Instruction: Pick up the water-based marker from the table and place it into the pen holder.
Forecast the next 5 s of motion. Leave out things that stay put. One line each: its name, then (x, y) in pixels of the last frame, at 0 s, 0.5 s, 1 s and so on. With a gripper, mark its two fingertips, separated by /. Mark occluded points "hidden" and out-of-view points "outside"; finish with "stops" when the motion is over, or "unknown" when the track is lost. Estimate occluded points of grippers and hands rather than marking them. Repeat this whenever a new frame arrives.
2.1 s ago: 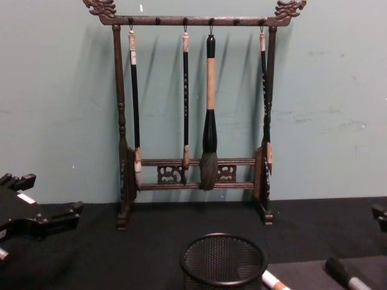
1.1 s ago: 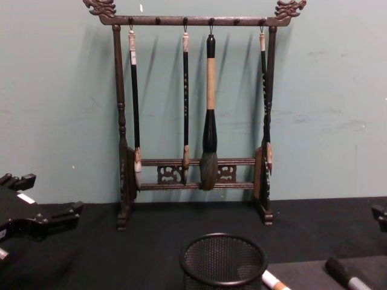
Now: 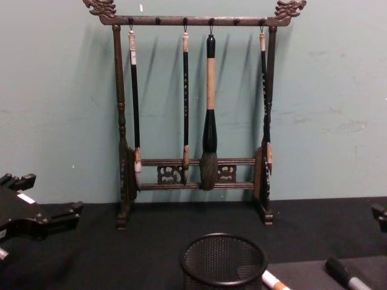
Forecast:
robot's right gripper: (378, 210)/outside (376, 212)/outside (355, 218)/outside (338, 223)/(379, 203) (328, 236)/(368, 217) (325, 254)/(364, 234) (326, 269)/(365, 248) (327, 276)/(366, 257) (325, 280)/(364, 261) (324, 282)/(363, 263) (324, 285)/(363, 265)

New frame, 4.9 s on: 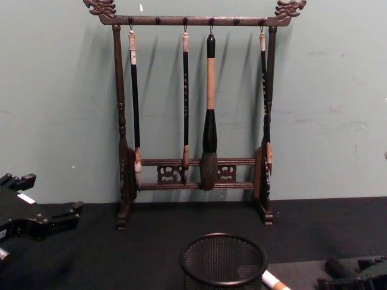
black-capped gray marker: (364, 289) (364, 289) (363, 289) (362, 288) (361, 268) (348, 197) (281, 174) (241, 184) (226, 195) (219, 205) (213, 214)
robot's right gripper: (323, 284)/(363, 265) (324, 284)/(363, 265) (330, 280)/(355, 268) (339, 276)/(349, 272) (336, 252)/(346, 247) (318, 171)/(328, 165) (251, 142)/(261, 137) (212, 154)/(222, 150) (200, 163)/(209, 159) (187, 171)/(196, 167) (185, 187)/(194, 183)

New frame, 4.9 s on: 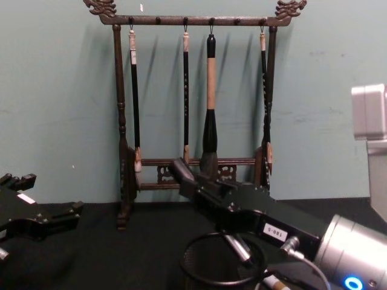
black-capped gray marker: (213, 213) (213, 218) (212, 275) (209, 266) stops
robot's right gripper: (185, 184)/(194, 180) (186, 189)/(195, 185) (178, 192)/(199, 182) (170, 197)/(207, 179) (191, 188)/(227, 172) (252, 185)/(288, 170) (287, 233)/(323, 212) (282, 278)/(314, 248) outside/(308, 268) outside/(301, 274) outside/(300, 277)

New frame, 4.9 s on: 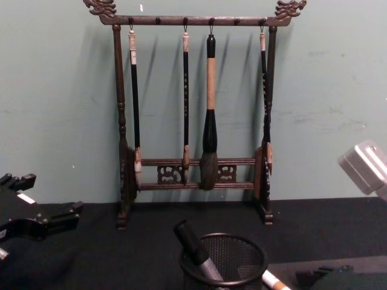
white marker with orange band: (300, 289) (300, 289) (300, 289) (300, 289) (300, 289) (300, 289) (299, 289) (298, 289) (300, 280) (295, 219) (254, 193)
robot's right gripper: outside/(300, 277) outside/(300, 279) outside/(301, 281) outside/(301, 280) outside/(301, 281) outside/(298, 283) outside/(291, 289) outside (284, 272)/(290, 268) (279, 206)/(286, 203) (245, 165)/(252, 163)

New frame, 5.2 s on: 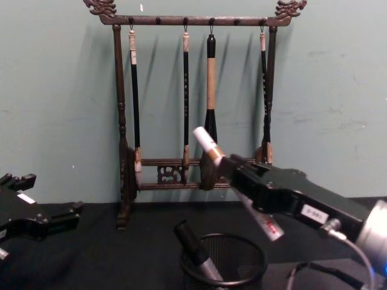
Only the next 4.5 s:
white marker with orange band: (238, 183) (213, 201) (205, 215) (206, 232) (208, 249) (209, 266) stops
robot's right gripper: (224, 164)/(230, 162) (198, 182)/(204, 180) (189, 197)/(196, 194) (190, 197)/(196, 195) (181, 198)/(200, 191) (174, 202)/(208, 188) (205, 176)/(242, 163) (288, 179)/(328, 167) (312, 217)/(354, 195) (314, 229)/(355, 203)

